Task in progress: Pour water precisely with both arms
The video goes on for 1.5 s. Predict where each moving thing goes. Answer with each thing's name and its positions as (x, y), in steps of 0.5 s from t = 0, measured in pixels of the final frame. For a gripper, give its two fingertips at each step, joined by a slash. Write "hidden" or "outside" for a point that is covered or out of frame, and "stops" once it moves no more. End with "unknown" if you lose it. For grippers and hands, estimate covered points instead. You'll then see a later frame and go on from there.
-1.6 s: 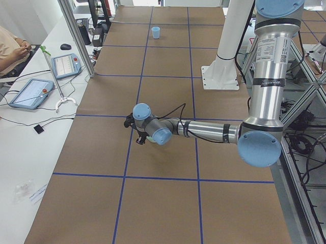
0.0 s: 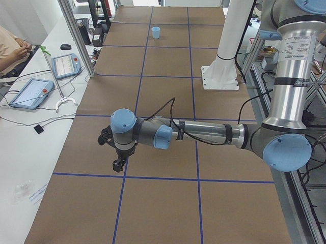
robot's left gripper: (120, 171)/(131, 155) (128, 179)/(136, 161) (134, 184)/(139, 165) (134, 184)/(139, 165)

